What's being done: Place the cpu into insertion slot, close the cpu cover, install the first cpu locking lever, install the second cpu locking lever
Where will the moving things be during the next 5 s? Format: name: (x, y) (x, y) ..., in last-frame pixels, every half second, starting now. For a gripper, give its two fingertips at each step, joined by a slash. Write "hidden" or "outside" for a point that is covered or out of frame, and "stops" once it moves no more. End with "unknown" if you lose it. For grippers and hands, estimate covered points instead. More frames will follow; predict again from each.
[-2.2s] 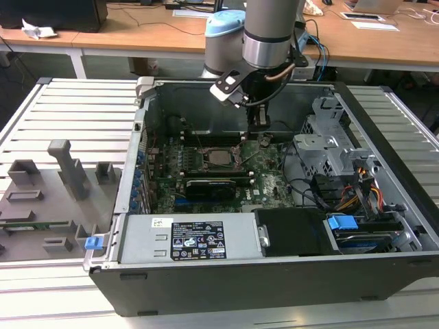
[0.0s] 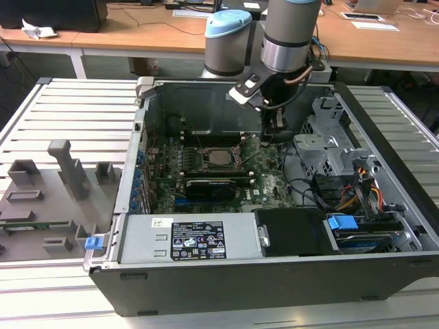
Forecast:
gripper: (265, 142)/(265, 142) (264, 144)/(264, 144) (263, 144)/(263, 144) (263, 144)/(263, 144) (262, 144)/(262, 144) (261, 144)/(261, 144) (260, 144)/(260, 144) (257, 144)/(257, 144) (255, 144)/(255, 144) stops

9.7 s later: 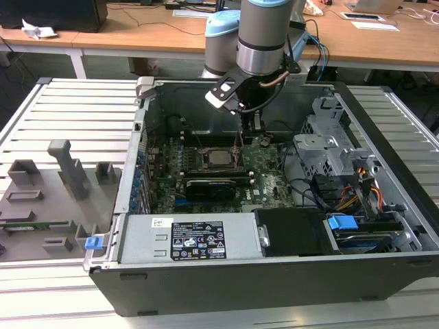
metal cpu cover: (235, 150) (233, 150) (232, 149) (231, 149) (220, 158) stops
metal cpu locking lever: (238, 154) (237, 154) (236, 154) (235, 154) (234, 154) (232, 154) (230, 155) (229, 156) (227, 157) (226, 159) (225, 160)
gripper: (246, 144)/(246, 144) (246, 144)/(246, 144) (245, 144)/(245, 144) (244, 144)/(244, 144) (242, 145)/(242, 144) (238, 145)/(238, 145) (234, 147)/(234, 147) (233, 151)/(233, 151) (231, 151)/(231, 151) (229, 153)/(229, 153) (227, 156)/(227, 155)

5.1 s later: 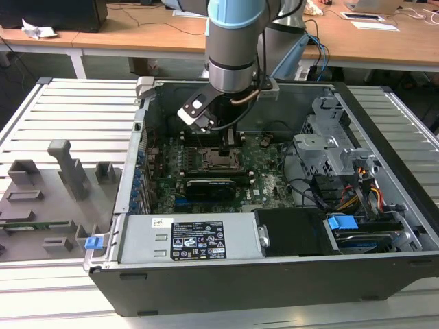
gripper: (225, 156)/(225, 156) (217, 157)/(217, 157) (214, 158)/(214, 158) (214, 159)/(214, 159) (214, 159)/(214, 159) (214, 159)/(214, 159) (216, 159)/(216, 159) (217, 155)/(217, 155) (220, 155)/(220, 155) stops

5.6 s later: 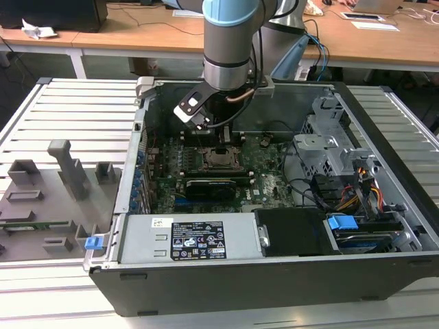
gripper: (221, 154)/(221, 154) (221, 153)/(221, 153) (221, 152)/(221, 152) (222, 148)/(222, 148) (223, 141)/(222, 141) stops

